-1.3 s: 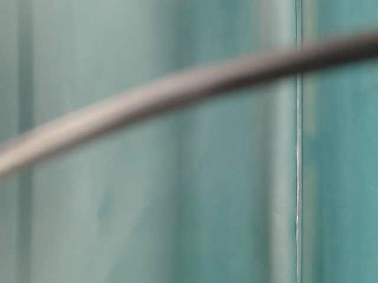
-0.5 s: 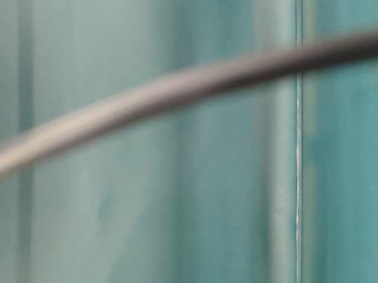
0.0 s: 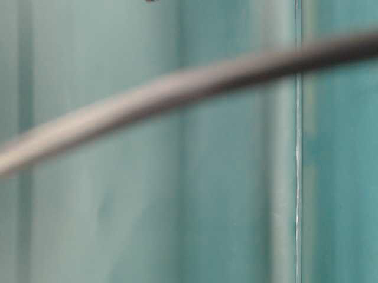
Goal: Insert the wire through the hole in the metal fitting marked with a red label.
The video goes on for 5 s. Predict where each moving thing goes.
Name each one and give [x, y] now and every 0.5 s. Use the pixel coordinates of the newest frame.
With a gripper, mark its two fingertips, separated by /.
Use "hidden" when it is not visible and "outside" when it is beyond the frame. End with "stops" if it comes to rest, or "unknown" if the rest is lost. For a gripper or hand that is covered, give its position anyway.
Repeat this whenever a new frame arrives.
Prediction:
thin white wire: hidden hidden hidden hidden hidden hidden hidden hidden hidden [324, 70] [256, 59]
right gripper: outside outside outside [351, 27]/[371, 14] [370, 38]/[377, 26] outside outside outside outside [317, 28]/[323, 22] [258, 17]/[263, 13]
left gripper: outside outside outside [284, 263]/[291, 267] [284, 263]/[291, 267] [288, 266]/[295, 270] [288, 266]/[295, 270] [289, 266]/[296, 271] [282, 264]/[293, 274] [266, 260]/[286, 281] [226, 259]/[240, 276]

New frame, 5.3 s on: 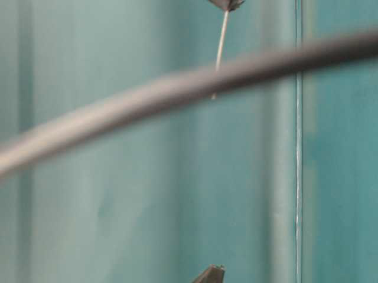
thin white wire: [220, 55] [270, 68] [319, 81] hidden hidden hidden hidden hidden hidden hidden hidden
right gripper: [227, 11]/[233, 8] [277, 17]/[284, 14] [328, 24]/[336, 20] outside outside outside outside outside outside outside outside
left gripper: [214, 266]/[222, 269] outside outside [346, 280]/[357, 281] outside outside outside outside outside outside outside

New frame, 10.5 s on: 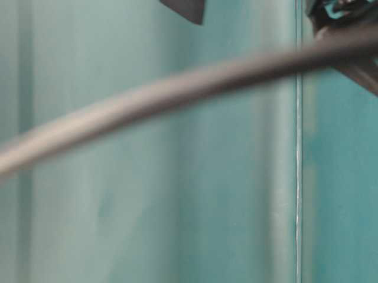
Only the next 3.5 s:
right gripper: outside outside outside outside outside outside [311, 84]/[348, 70] [293, 79]/[328, 65]

